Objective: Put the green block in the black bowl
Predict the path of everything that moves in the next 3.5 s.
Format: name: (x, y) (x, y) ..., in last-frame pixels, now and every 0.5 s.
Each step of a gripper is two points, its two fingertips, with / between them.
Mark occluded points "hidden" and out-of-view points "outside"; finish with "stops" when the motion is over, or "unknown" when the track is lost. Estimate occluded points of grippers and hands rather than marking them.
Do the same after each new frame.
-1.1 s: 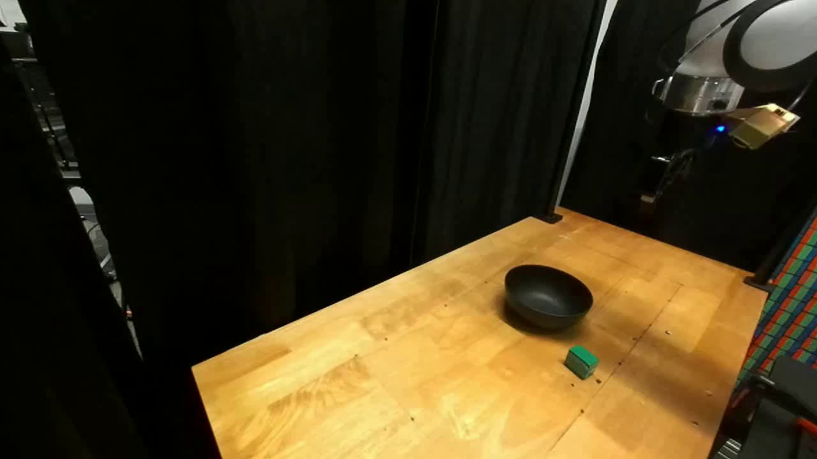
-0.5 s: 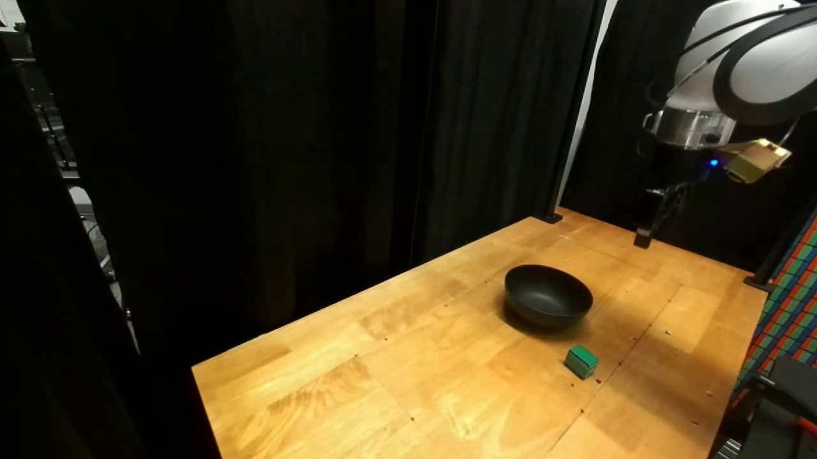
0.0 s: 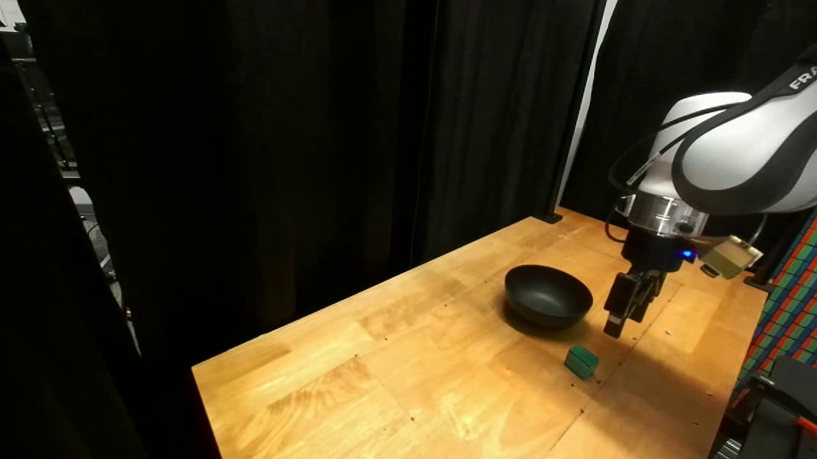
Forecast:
green block: (582, 362) (582, 362) (582, 362) (590, 347) (605, 307) (600, 310) (580, 291) (536, 303)
gripper: (634, 320)/(613, 336) (610, 347)/(588, 366) (594, 363)/(578, 378) (591, 344)/(582, 351) (604, 308)/(594, 314) (601, 310)/(590, 317) (578, 277)/(566, 284) (569, 250)/(545, 262)

